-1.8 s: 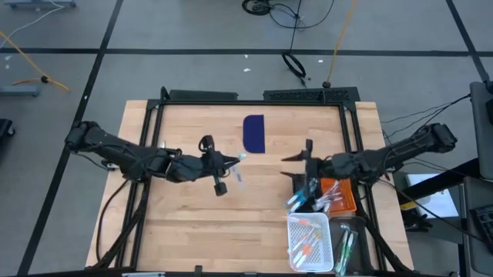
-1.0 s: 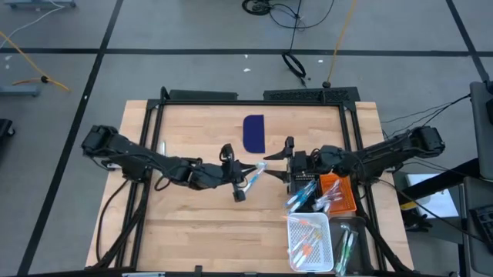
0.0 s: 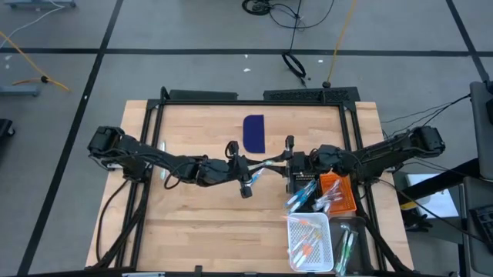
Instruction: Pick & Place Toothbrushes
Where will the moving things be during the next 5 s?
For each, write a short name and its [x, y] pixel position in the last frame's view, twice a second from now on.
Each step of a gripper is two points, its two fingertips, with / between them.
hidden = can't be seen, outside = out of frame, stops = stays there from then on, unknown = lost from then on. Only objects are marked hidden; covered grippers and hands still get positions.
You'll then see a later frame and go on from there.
green toothbrush: [260, 165] [293, 180] [333, 206] [350, 225] [347, 231] [341, 235] [341, 240] stops
robot's left gripper: [264, 162]/[265, 165] [261, 161]/[263, 169] [260, 162]/[262, 169] [260, 159]/[262, 166] [260, 159]/[262, 166] [260, 157]/[263, 164] [260, 155]/[263, 162] [254, 158]/[257, 164] [252, 160]/[256, 166] [251, 165]/[254, 170] [250, 171]/[253, 176]
robot's right gripper: [263, 165]/[263, 163] [286, 180]/[286, 177] [329, 209]/[327, 206] [353, 225]/[351, 223] [351, 226]/[349, 224] [353, 236]/[345, 229] [353, 240]/[345, 233] [318, 203]/[316, 195] [302, 175]/[302, 167] [293, 162]/[294, 155] [287, 161]/[288, 155]

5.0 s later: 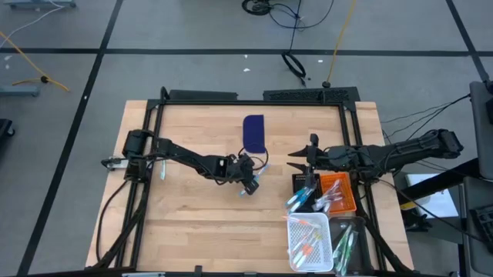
blue toothbrush: [254, 178] [252, 182] [254, 175] [256, 166] [267, 160] [273, 154] [274, 154] [276, 155] [282, 156] [293, 158] [307, 168]
robot's left gripper: [250, 171]/[253, 176] [252, 177]/[255, 181] [249, 176]/[250, 177] [252, 168]/[252, 168] [265, 161]/[265, 161] [271, 156]/[271, 156] [274, 156]/[274, 156] [275, 158]/[275, 158] [275, 158]/[275, 158] [271, 152]/[274, 158] [271, 152]/[273, 159]
robot's right gripper: [287, 161]/[288, 155] [286, 162]/[287, 156] [286, 163]/[287, 156] [286, 163]/[287, 156] [286, 163]/[287, 156] [283, 160]/[285, 153] [281, 155]/[283, 148] [276, 156]/[277, 151] [277, 154]/[277, 154] [284, 157]/[284, 156] [301, 168]/[301, 167]

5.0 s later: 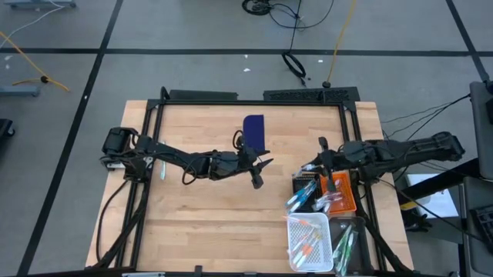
blue toothbrush: [307, 168] [314, 178] [314, 179] [314, 181] [314, 183] [314, 186] [312, 191] [310, 196] stops
robot's left gripper: [271, 152]/[273, 159] [269, 151]/[272, 158] [269, 151]/[272, 158] [269, 151]/[272, 158] [269, 151]/[272, 158] [269, 151]/[272, 158] [269, 151]/[272, 158] [262, 152]/[266, 158] [203, 146]/[207, 147] [170, 147]/[175, 148] [166, 152]/[170, 153]
robot's right gripper: [301, 168]/[301, 167] [310, 176]/[310, 176] [309, 175]/[309, 174] [309, 178]/[308, 172] [309, 182]/[308, 175] [310, 186]/[308, 179] [309, 186]/[307, 179] [308, 186]/[306, 179] stops

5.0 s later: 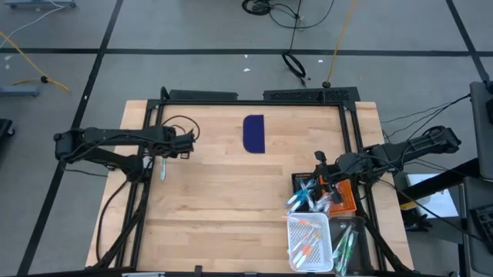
green toothbrush: [163, 160] [163, 160] [163, 160] [163, 160] [164, 160] [171, 157] [190, 155] [222, 159] [253, 162] [276, 165] [286, 167]
robot's left gripper: [166, 152]/[170, 153] [165, 151]/[169, 152] [162, 149]/[166, 149] [160, 154]/[164, 154] [164, 154]/[168, 155] [169, 153]/[169, 153] [192, 143]/[192, 143] [237, 146]/[237, 146] [257, 158]/[257, 158] [284, 167]/[284, 167] [293, 168]/[293, 168]
robot's right gripper: [306, 188]/[304, 182] [307, 188]/[304, 182] [307, 188]/[304, 182] [306, 188]/[304, 182] [306, 189]/[303, 183] [305, 189]/[303, 183] [305, 188]/[303, 183] [300, 181]/[299, 175] [294, 171]/[294, 165] [294, 168]/[294, 162] [294, 167]/[294, 161]

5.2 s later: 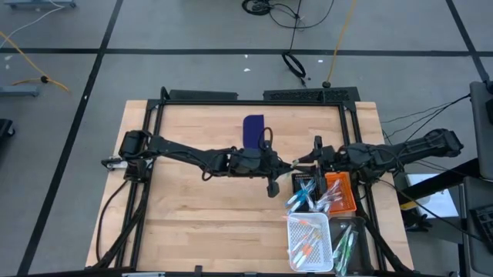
green toothbrush: [290, 168] [289, 169] [309, 184] [336, 209] [341, 217] [344, 233] [343, 237] [342, 240] stops
robot's left gripper: [294, 168]/[294, 168] [293, 168]/[293, 170] [289, 164]/[290, 173] [287, 164]/[288, 173] [287, 163]/[288, 172] [287, 162]/[288, 171] [286, 163]/[288, 171] [286, 163]/[288, 171] [286, 161]/[288, 170] [281, 144]/[284, 153] [251, 127]/[254, 134]
robot's right gripper: [293, 166]/[293, 161] [290, 166]/[290, 165] [305, 177]/[305, 176] [336, 211]/[335, 211] [343, 214]/[342, 213] [347, 232]/[346, 231] [344, 230]/[343, 229] [344, 234]/[339, 228] [345, 241]/[338, 234] [324, 195]/[322, 188] [317, 167]/[317, 162]

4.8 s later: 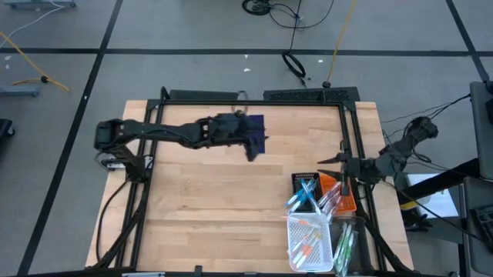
robot's left gripper: [268, 129]/[271, 137] [227, 130]/[230, 137] [206, 139]/[209, 145] [200, 142]/[203, 148] stops
robot's right gripper: [318, 171]/[318, 165] [315, 159]/[315, 156] [311, 161]/[311, 159] [308, 165]/[308, 163] [308, 164]/[308, 162] [310, 159]/[311, 157] [309, 161]/[309, 159] [309, 165]/[308, 163] stops

